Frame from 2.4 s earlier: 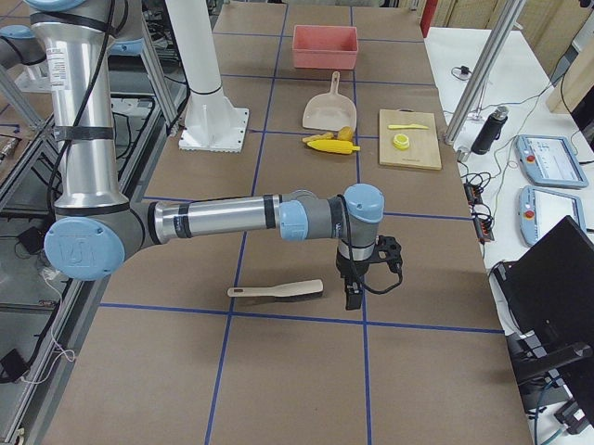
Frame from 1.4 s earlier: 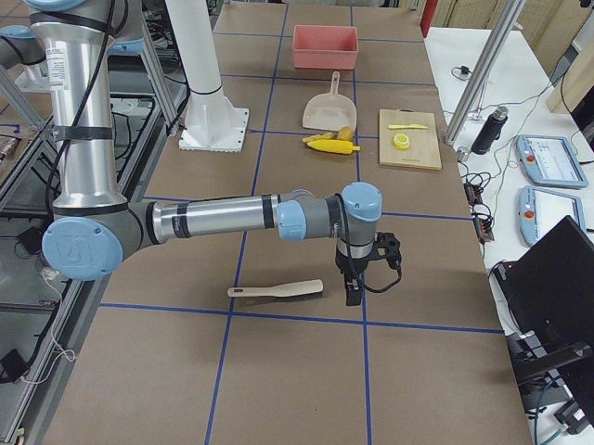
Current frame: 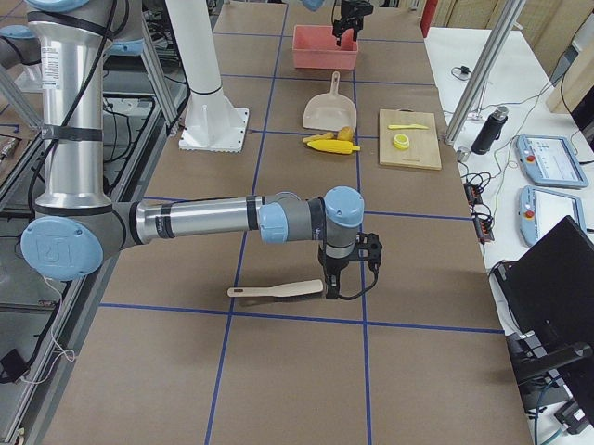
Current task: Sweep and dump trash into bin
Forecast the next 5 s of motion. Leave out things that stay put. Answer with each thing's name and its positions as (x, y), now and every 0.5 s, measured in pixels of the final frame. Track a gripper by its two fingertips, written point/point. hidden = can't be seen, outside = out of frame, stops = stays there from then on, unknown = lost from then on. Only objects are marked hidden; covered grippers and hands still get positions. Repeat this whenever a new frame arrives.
beige hand brush with black bristles: (280, 290) (280, 290) (280, 290) (280, 290) (280, 290) (280, 290) (285, 269) (290, 249) (300, 214) (310, 177) (315, 157)
robot's left gripper: (352, 49)/(337, 53) (350, 52)/(332, 55) (343, 60)/(323, 61) (338, 63)/(317, 63) (339, 69)/(321, 68) (344, 78)/(325, 76) (346, 86)/(328, 85) (343, 94)/(324, 94) stops
robot's right gripper: (324, 259)/(324, 288) (283, 250)/(280, 277) (254, 267)/(250, 295) (249, 275)/(247, 303) (252, 280)/(251, 307) (250, 281)/(249, 305) (247, 288)/(247, 296) (254, 258)/(254, 265) (271, 206)/(271, 212) (280, 165)/(280, 171) (286, 153)/(285, 158)

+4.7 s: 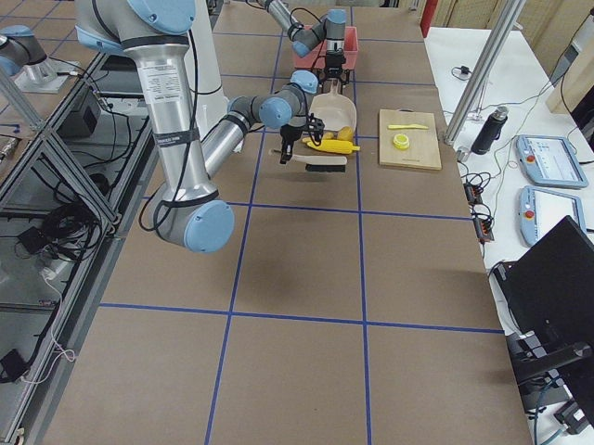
beige hand brush with black bristles: (314, 161) (315, 153) (316, 145) (316, 132) (317, 122) (317, 113) (321, 107) (328, 115) (336, 136) (345, 158) (338, 197)
yellow corn cob: (333, 146) (333, 146) (333, 146) (333, 130) (333, 122) (333, 114) stops
brown toy potato: (345, 134) (345, 134) (345, 134) (344, 120) (342, 113) (340, 106) (339, 103) (339, 104) hidden hidden hidden
tan toy ginger root: (318, 138) (318, 138) (318, 137) (321, 123) hidden hidden hidden (319, 110) hidden hidden hidden
robot's right gripper: (282, 156)/(282, 161) (289, 151)/(289, 155) (289, 142)/(289, 146) (291, 130)/(290, 134) (291, 116)/(290, 120) (291, 106)/(290, 110) (296, 104)/(295, 108) (300, 104)/(300, 108) (306, 111)/(306, 115) (313, 151)/(314, 155) (306, 206)/(306, 211)

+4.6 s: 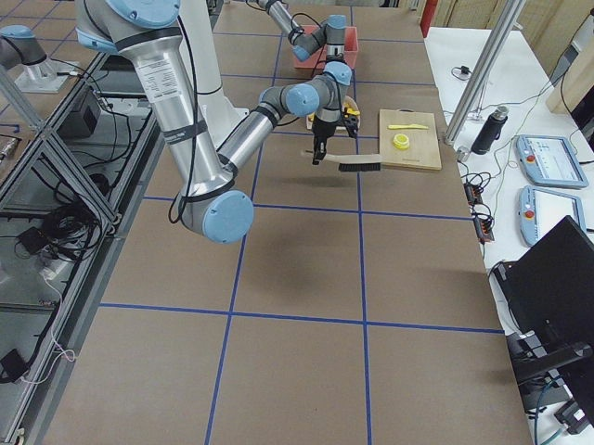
beige hand brush with black bristles: (346, 161) (337, 202) (327, 243) (317, 259) (308, 269) (300, 276) (300, 279) (299, 282) (296, 283) (293, 283) (290, 284)
beige dustpan: (333, 108) (334, 105) (336, 102) (339, 77) (342, 47) (344, 23) (341, 17) (338, 10) (341, 10) (344, 12) (345, 27)
yellow corn cob: (335, 115) (336, 111) (338, 107) (340, 82) (342, 51) (341, 31) (335, 35) (328, 40) hidden hidden hidden
brown toy potato: hidden hidden (341, 97) (341, 73) (341, 41) (340, 19) (336, 18) (331, 17) hidden hidden hidden
tan toy ginger root: hidden hidden (321, 102) (323, 79) (326, 50) (327, 29) (323, 27) (319, 25) (319, 33) (319, 44) (319, 51)
robot's left gripper: (334, 102)/(329, 102) (332, 102)/(331, 102) (333, 96)/(333, 96) (343, 68)/(343, 68) (339, 34)/(339, 34) (331, 16)/(331, 16) (330, 2)/(330, 2) outside outside outside (343, 15)/(343, 16)
robot's right gripper: (314, 157)/(314, 162) (304, 213)/(304, 219) (290, 249)/(291, 256) (279, 260)/(278, 267) (268, 267)/(267, 274) (266, 272)/(266, 280) (265, 276)/(265, 283) (265, 278)/(264, 285) (264, 279)/(264, 286) (265, 278)/(265, 287) (267, 277)/(267, 292)

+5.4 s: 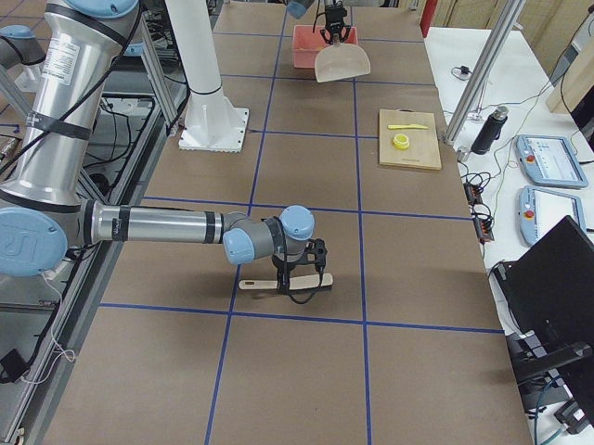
beige dustpan: (342, 61) (333, 78) (325, 94) (317, 111) stops
robot's left gripper: (337, 53)/(337, 53) (321, 90)/(321, 90) (318, 100)/(318, 100) (320, 102)/(313, 102) (330, 91)/(311, 91) (350, 63)/(332, 67) (361, 19)/(345, 26) outside/(342, 0) outside outside outside
robot's right gripper: (280, 266)/(280, 288) (310, 263)/(311, 291) (334, 281)/(335, 312) (329, 293)/(328, 325) (327, 292)/(326, 324) (327, 289)/(326, 321) (329, 288)/(328, 320) (330, 289)/(329, 321) (332, 283)/(332, 315) stops

